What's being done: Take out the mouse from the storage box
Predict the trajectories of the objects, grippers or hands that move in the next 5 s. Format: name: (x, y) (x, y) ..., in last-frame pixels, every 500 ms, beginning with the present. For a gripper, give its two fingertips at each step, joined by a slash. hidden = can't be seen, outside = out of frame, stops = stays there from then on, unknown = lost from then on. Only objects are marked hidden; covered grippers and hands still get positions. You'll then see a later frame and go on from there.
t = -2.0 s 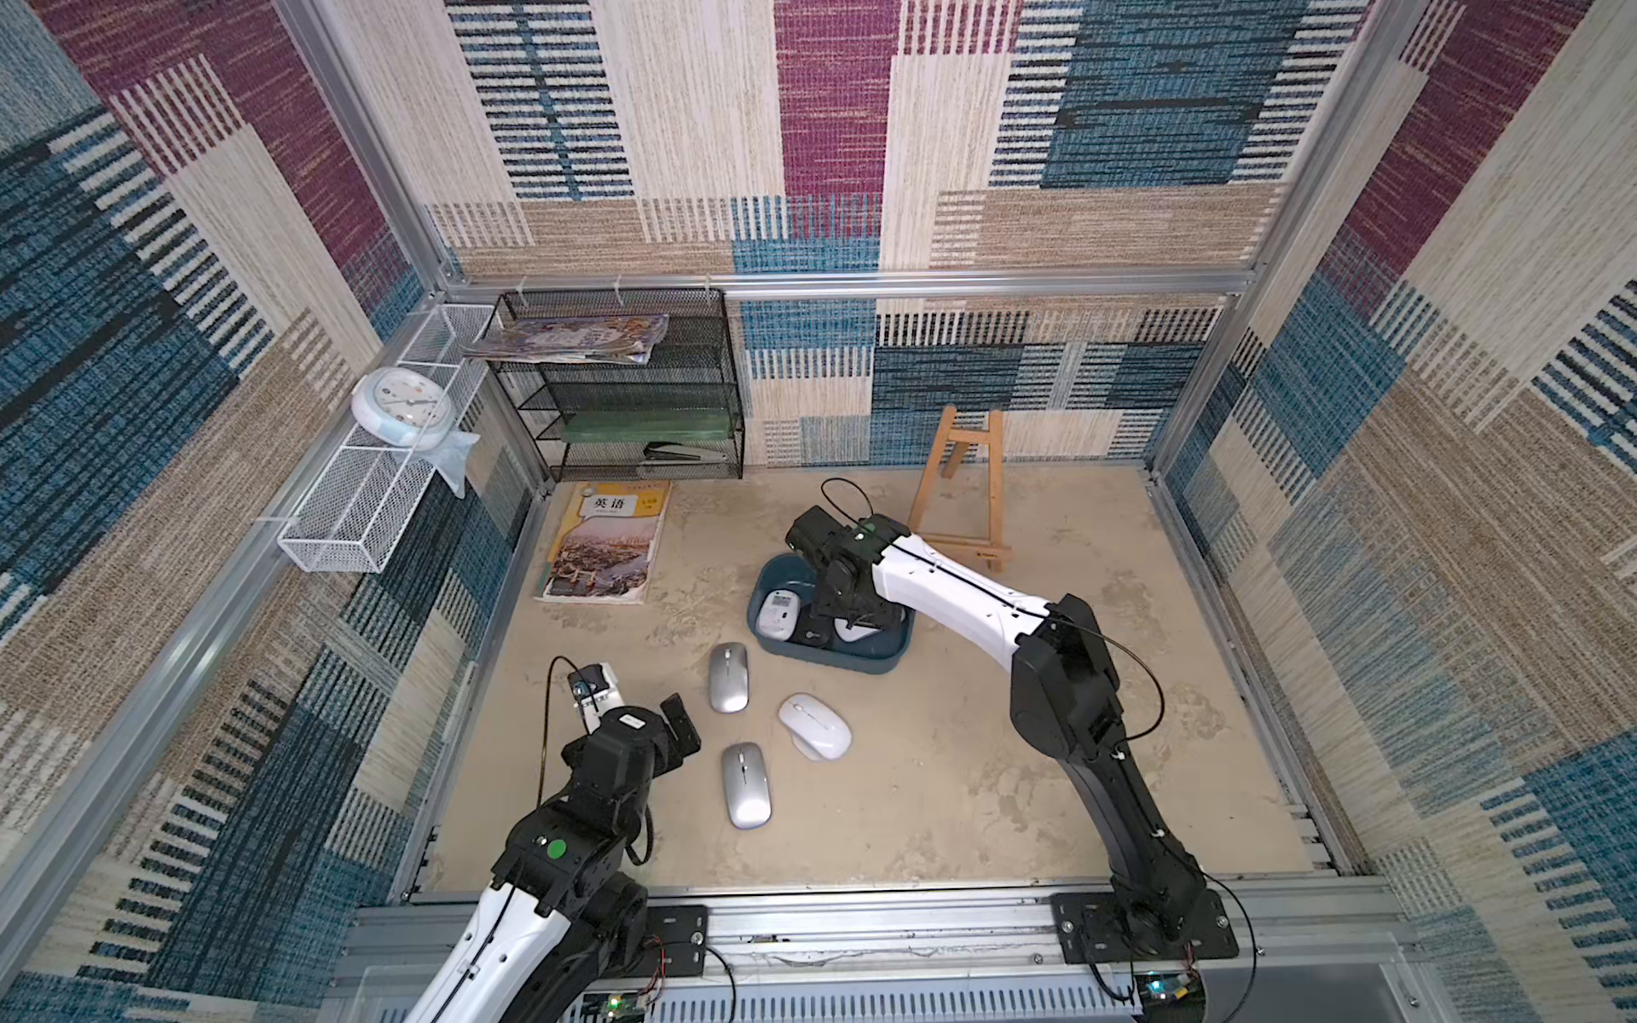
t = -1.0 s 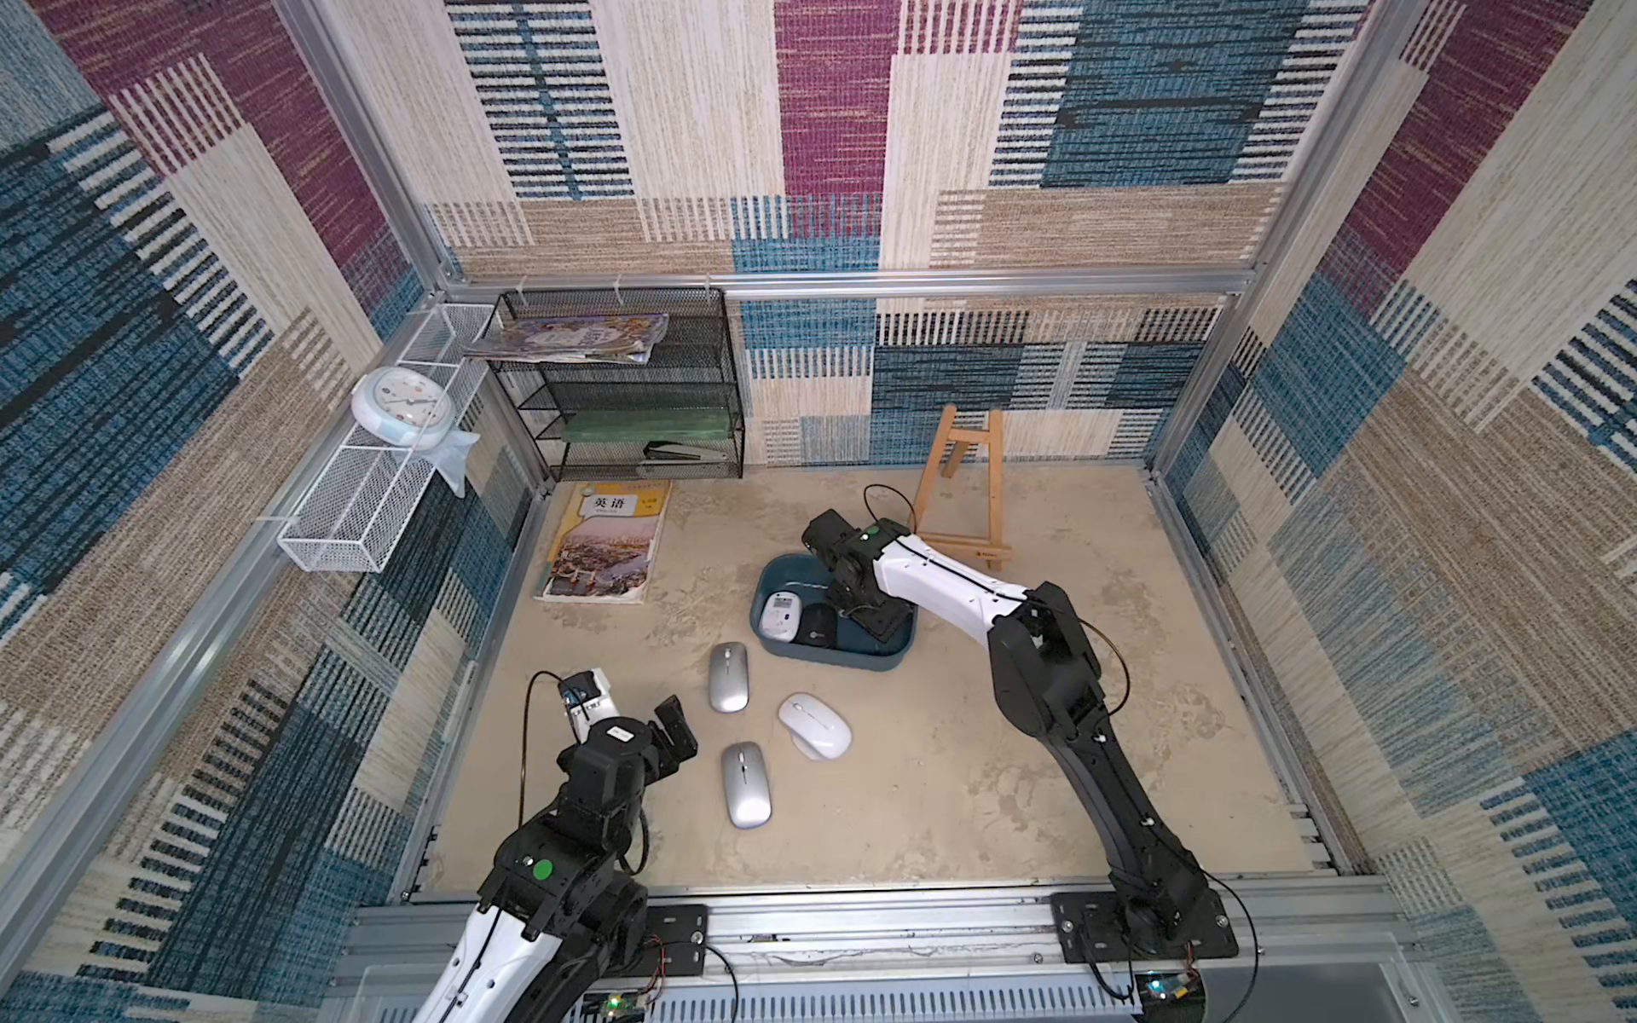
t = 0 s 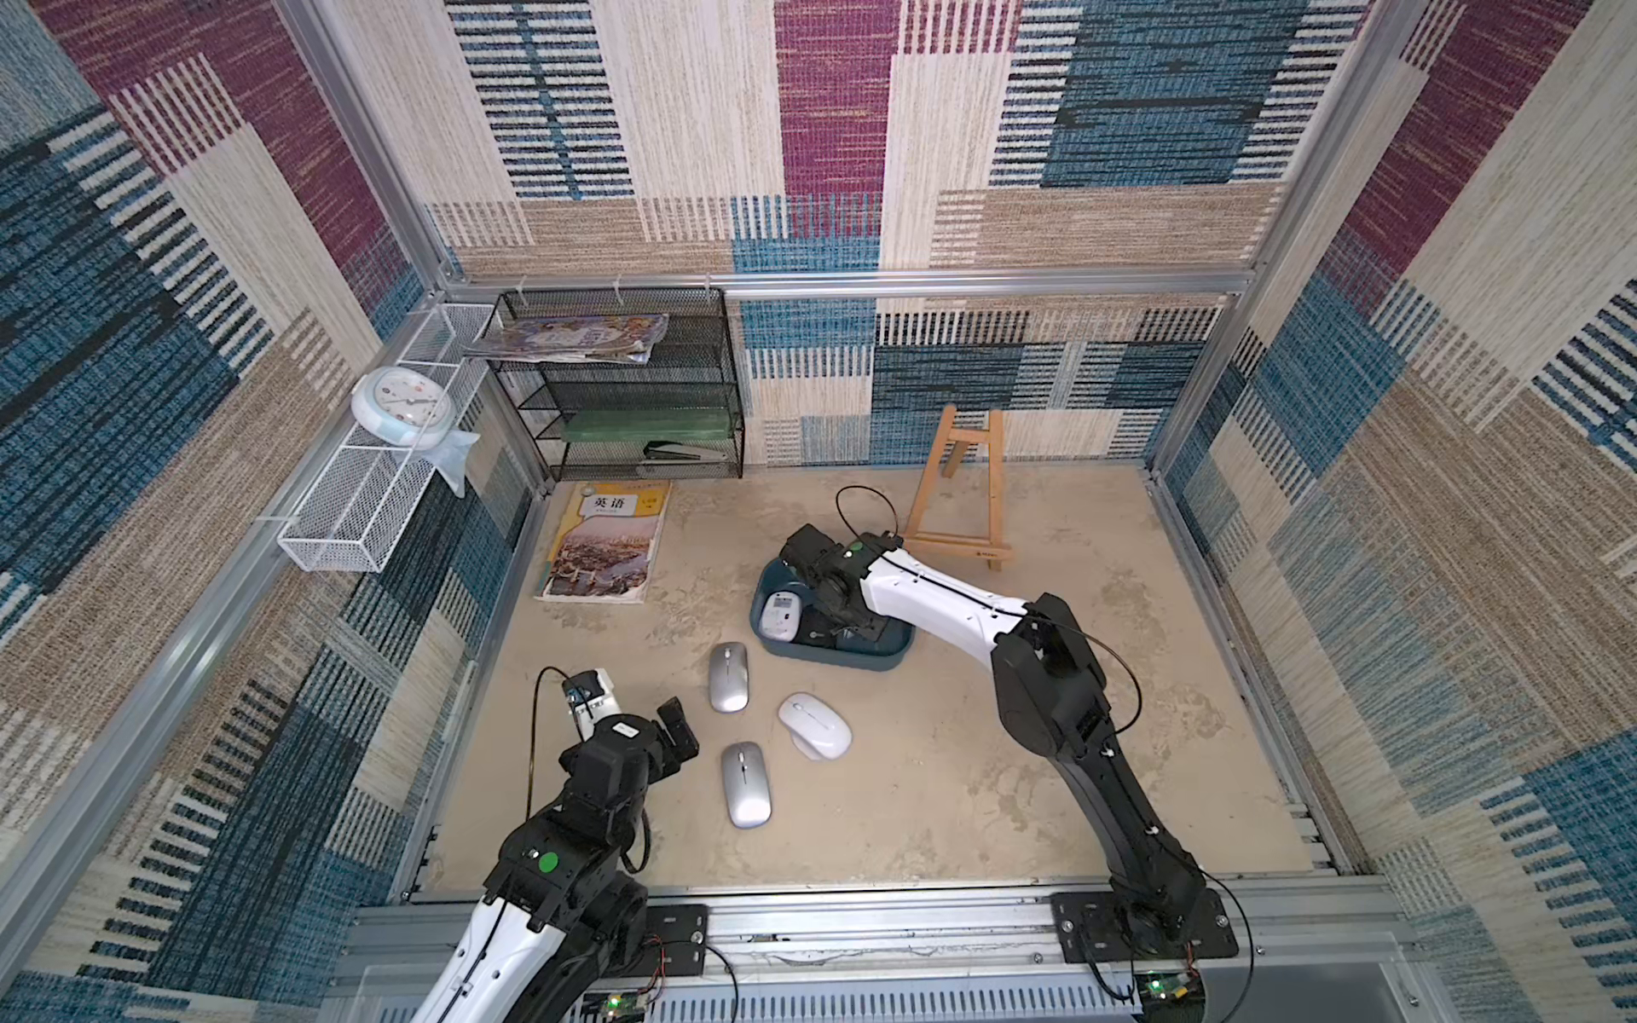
long white mouse: hidden hidden hidden (898, 734) (900, 752) (903, 776) (900, 790) stops
robot's left gripper: (609, 733)/(676, 703) (611, 732)/(678, 701) (609, 732)/(677, 702) (609, 732)/(676, 701) (609, 733)/(676, 702) (611, 733)/(678, 702) (611, 731)/(679, 700) (616, 730)/(683, 700) (707, 656)/(772, 637) (792, 617)/(848, 616) (800, 630)/(853, 630)
robot's right gripper: (854, 609)/(868, 616) (852, 589)/(868, 595) (863, 666)/(880, 667) (874, 740)/(890, 738) (890, 777)/(904, 775) (888, 795)/(902, 794) (881, 795)/(906, 794) (887, 747)/(931, 742) (912, 696)/(963, 686) stops

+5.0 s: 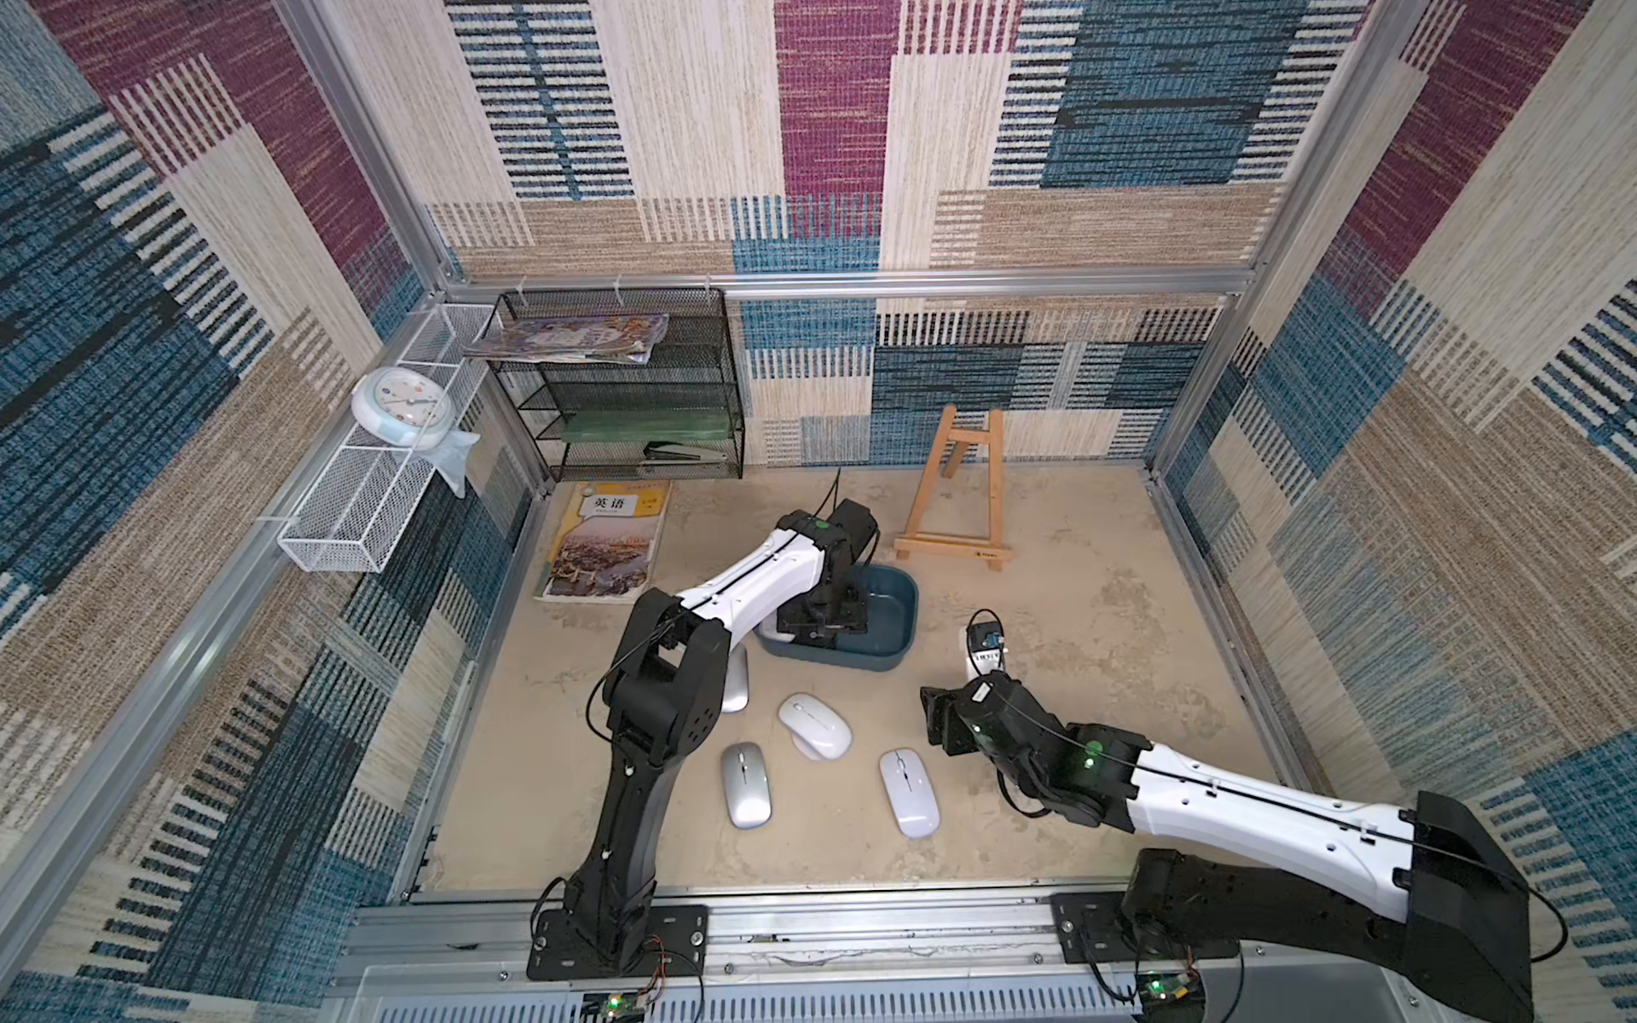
black mouse: (816, 627) (817, 627) (824, 625) (835, 619) (858, 626) (909, 671) (940, 699) stops
robot's left gripper: (800, 631)/(852, 631) (806, 638)/(851, 638) (812, 636)/(850, 636) (816, 621)/(855, 621) (833, 618)/(875, 619) (884, 668)/(928, 675) (925, 701)/(968, 709) (927, 708)/(968, 716) (914, 707)/(971, 717) (901, 679)/(966, 691) (804, 614)/(869, 623)
robot's right gripper: (922, 691)/(973, 684) (924, 697)/(974, 689) (925, 697)/(975, 689) (922, 693)/(972, 685) (957, 680)/(1008, 682) (1007, 670)/(1062, 678) (1026, 674)/(1084, 688) (1035, 684)/(1094, 699) (1035, 687)/(1095, 703) (1033, 688)/(1093, 704) (1018, 685)/(1078, 700)

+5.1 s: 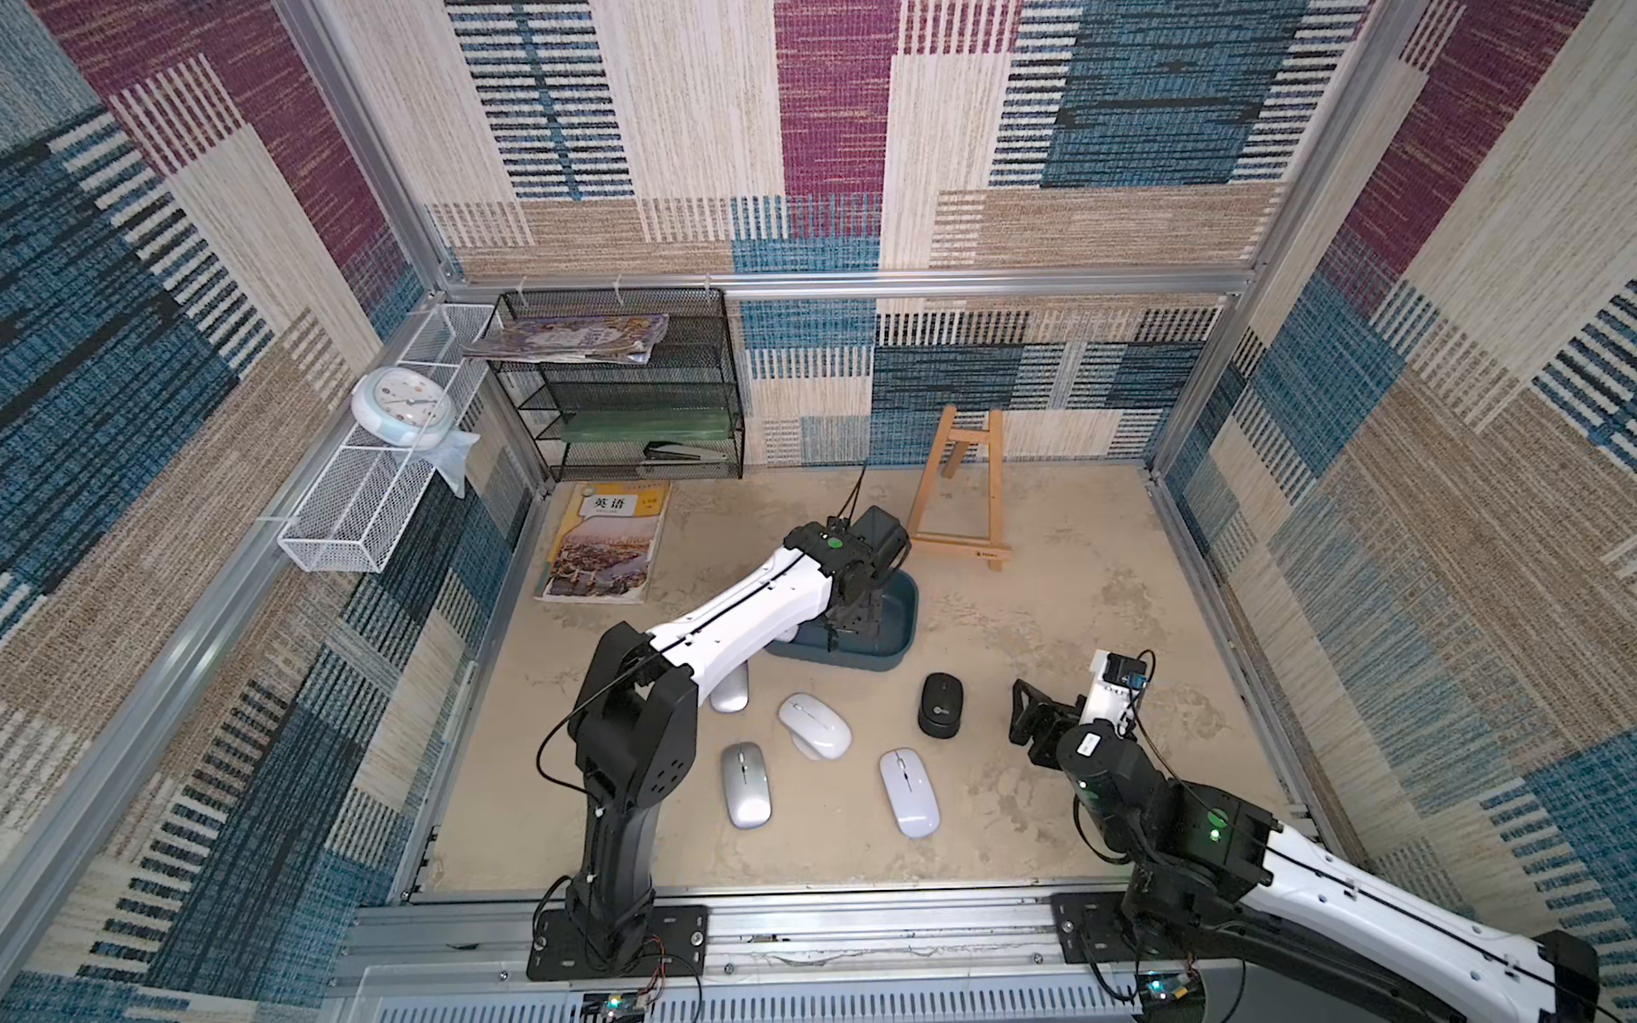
small white mouse: (780, 614) (780, 614) (780, 614) (789, 617) (807, 616) (826, 611) (903, 606) (957, 619) (982, 634) (988, 650) (988, 652)
robot's left gripper: (794, 612)/(858, 620) (778, 608)/(833, 616) (767, 612)/(820, 618) (775, 619)/(807, 623) (787, 610)/(808, 611) (825, 606)/(846, 603) (906, 603)/(926, 598) (962, 618)/(982, 614) (988, 633)/(1008, 629) (993, 651)/(1013, 648) (990, 654)/(1021, 648)
robot's right gripper: (1017, 685)/(1076, 699) (1012, 684)/(1072, 698) (1006, 683)/(1067, 696) (1003, 684)/(1064, 696) (999, 686)/(1060, 698) (1005, 678)/(1065, 692) (1036, 658)/(1095, 677) (1050, 663)/(1109, 684) stops

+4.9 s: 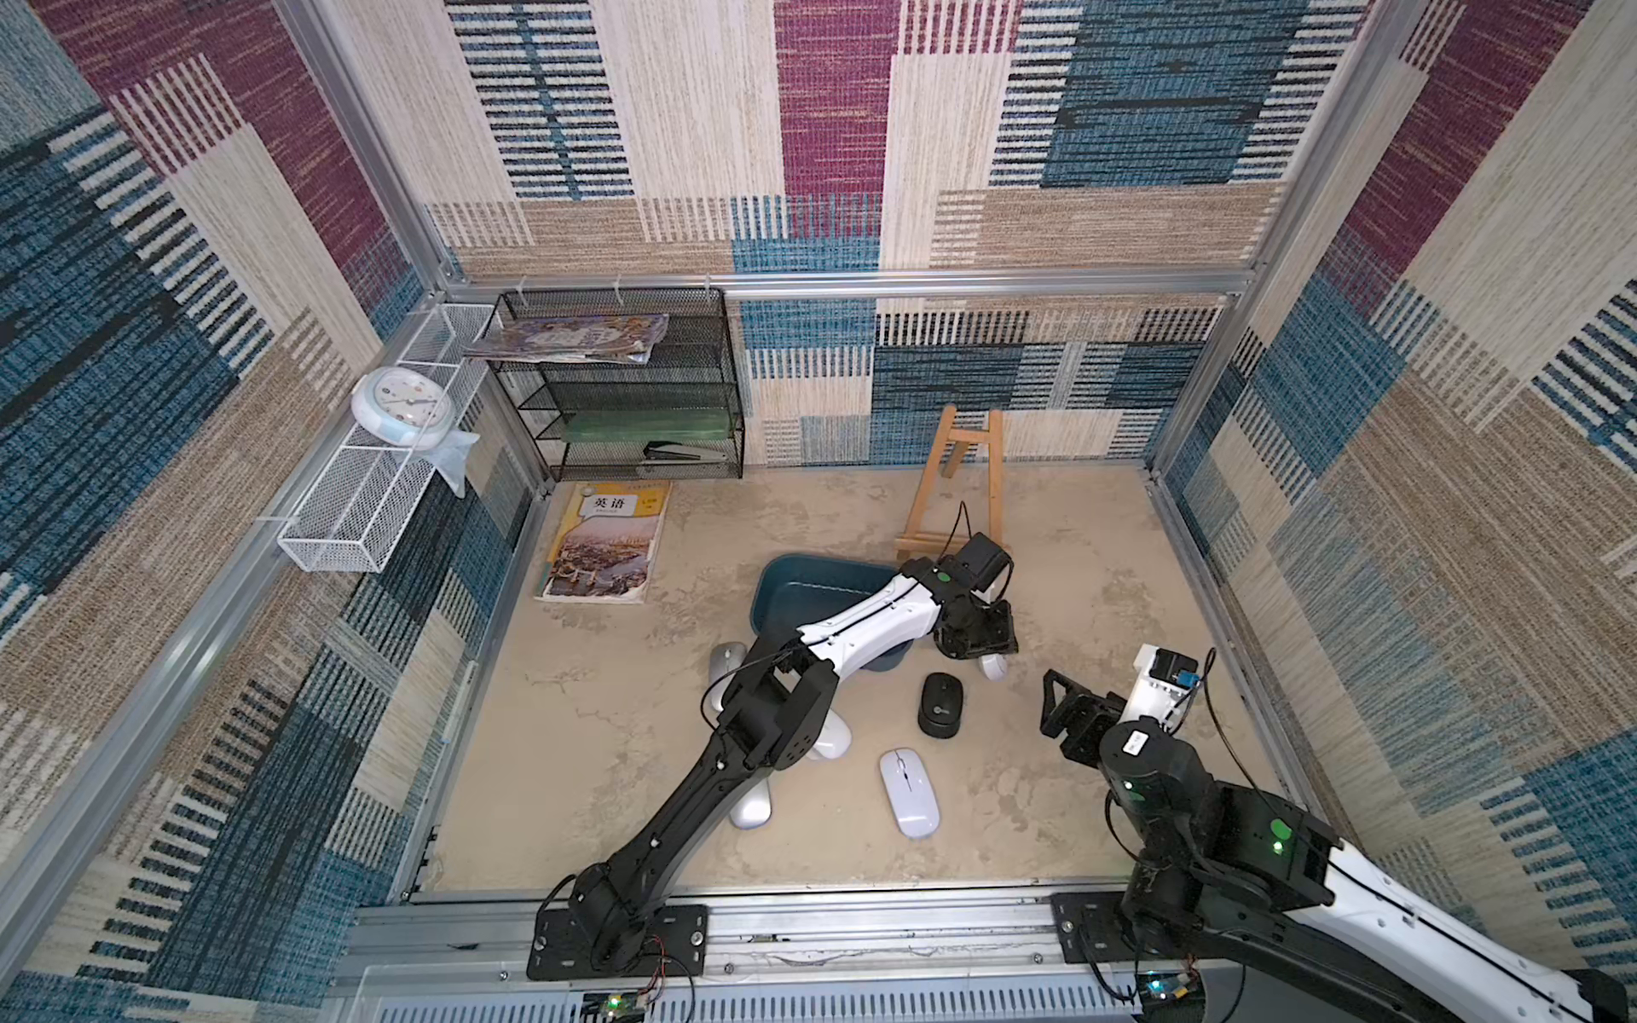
robot's left gripper: (993, 655)/(1019, 650) (968, 641)/(1012, 638) (900, 604)/(962, 611) (744, 682)/(814, 685) (681, 685)/(751, 675) (564, 644)/(631, 598) (568, 659)/(634, 633) (593, 633)/(659, 618) stops
robot's right gripper: (1048, 675)/(1106, 696) (1048, 673)/(1106, 694) (1049, 661)/(1112, 680) (1006, 667)/(1077, 679) (975, 663)/(1043, 675) (991, 594)/(1066, 602) (1023, 571)/(1110, 576) (1064, 551)/(1145, 561) (1084, 596)/(1155, 609) (1068, 596)/(1135, 600) (1066, 599)/(1132, 602)

